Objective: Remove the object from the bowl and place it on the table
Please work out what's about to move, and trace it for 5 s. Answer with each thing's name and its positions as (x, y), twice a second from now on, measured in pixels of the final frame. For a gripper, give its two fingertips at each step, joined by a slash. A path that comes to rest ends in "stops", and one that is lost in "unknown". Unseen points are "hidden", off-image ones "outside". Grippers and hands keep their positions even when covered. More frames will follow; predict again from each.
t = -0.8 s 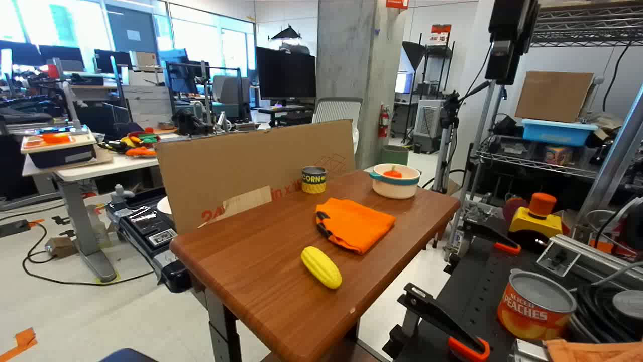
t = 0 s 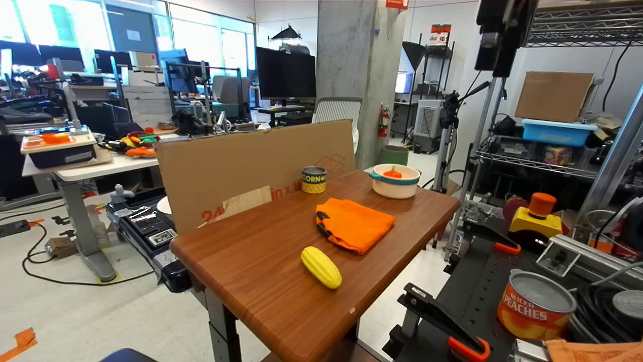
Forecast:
orange-red toy pepper: (393, 179) (393, 179) (393, 179) (393, 179) (393, 179) (393, 179) (393, 178) (393, 172) (385, 142) (375, 131) (373, 134)
gripper: (501, 77)/(487, 72) (449, 90)/(419, 88) (420, 128)/(391, 131) (412, 141)/(386, 147) (410, 155)/(385, 163) (412, 164)/(388, 173) (406, 172)/(391, 178) (399, 170)/(388, 175) (394, 135)/(382, 139) (385, 112)/(371, 115) (381, 130)/(367, 133)

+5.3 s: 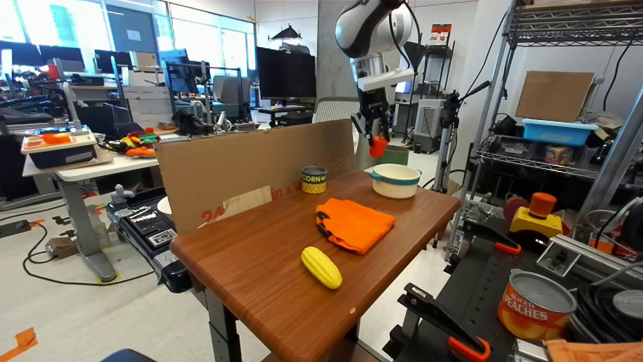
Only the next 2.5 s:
orange-red toy pepper: (378, 147) (375, 161) (370, 169) stops
gripper: (387, 142)/(373, 146) (385, 156)/(371, 160) (379, 163)/(365, 167) (376, 165)/(362, 169) (370, 139)/(345, 146) unknown

